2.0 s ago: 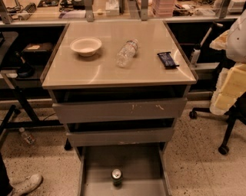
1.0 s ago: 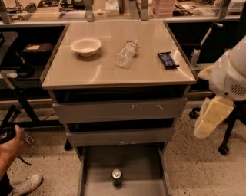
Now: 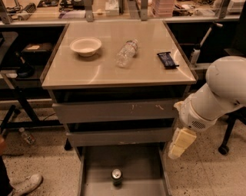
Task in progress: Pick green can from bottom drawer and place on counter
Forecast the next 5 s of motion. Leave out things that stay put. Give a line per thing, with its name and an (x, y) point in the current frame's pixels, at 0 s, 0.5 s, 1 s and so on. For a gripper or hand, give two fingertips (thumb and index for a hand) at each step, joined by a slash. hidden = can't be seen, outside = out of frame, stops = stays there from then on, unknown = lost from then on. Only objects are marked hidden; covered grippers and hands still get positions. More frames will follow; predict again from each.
robot gripper: (173, 157)/(175, 105) (160, 166)/(164, 118) (144, 174)/(150, 131) (143, 175)/(149, 133) (140, 180)/(146, 141) (139, 183)/(145, 148) (138, 184)/(144, 149) (134, 180)/(140, 147) (131, 178)/(138, 147) (131, 180)/(137, 149) (130, 183)/(135, 153)
human hand: outside (5, 119)/(12, 131) outside outside outside outside (1, 129)/(7, 136) outside outside outside outside

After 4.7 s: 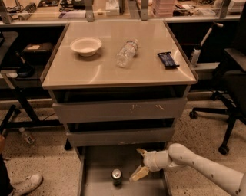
robot gripper: (131, 180)/(137, 149) (130, 184)/(134, 155) (126, 187)/(130, 158) (124, 189)/(128, 160) (121, 189)/(124, 160) (117, 188)/(120, 158) (115, 188)/(118, 158) (115, 190)/(116, 159) (114, 189)/(115, 161) (112, 185)/(113, 165) (111, 182)/(112, 169)

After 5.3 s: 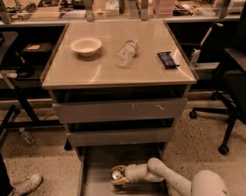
green can: (117, 178) (116, 177) (114, 173) (112, 170) (111, 169) (107, 161) (103, 153) (101, 149) (99, 146) (97, 140) (95, 132)
robot gripper: (111, 181)/(111, 170) (110, 180)/(111, 168) (107, 176)/(108, 164) (104, 174)/(106, 161) (103, 172)/(105, 159) (99, 164)/(101, 151) (93, 157)/(96, 142) (91, 153)/(94, 138) (88, 149)/(91, 134) (86, 144)/(89, 129) (83, 136)/(86, 120)

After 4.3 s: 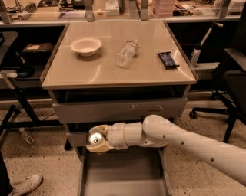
green can: (98, 143) (96, 135) (94, 126) (90, 116) (86, 108) (85, 99) (85, 83) (85, 68) (83, 57) (79, 55) (77, 57)
robot gripper: (86, 147)/(90, 132) (84, 139)/(87, 123) (82, 131)/(84, 114) (77, 122)/(79, 104) (73, 115)/(75, 96) (71, 106)/(73, 86) (72, 89)/(72, 69) (72, 73)/(72, 52) (72, 60)/(72, 39) (70, 56)/(69, 39) (69, 56)/(67, 41)

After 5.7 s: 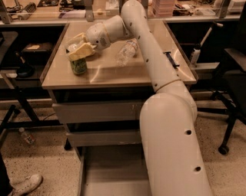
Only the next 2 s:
robot gripper: (68, 57)/(66, 43) (67, 57)/(66, 44) (67, 57)/(66, 44) (72, 61)/(69, 40) (77, 65)/(71, 37)

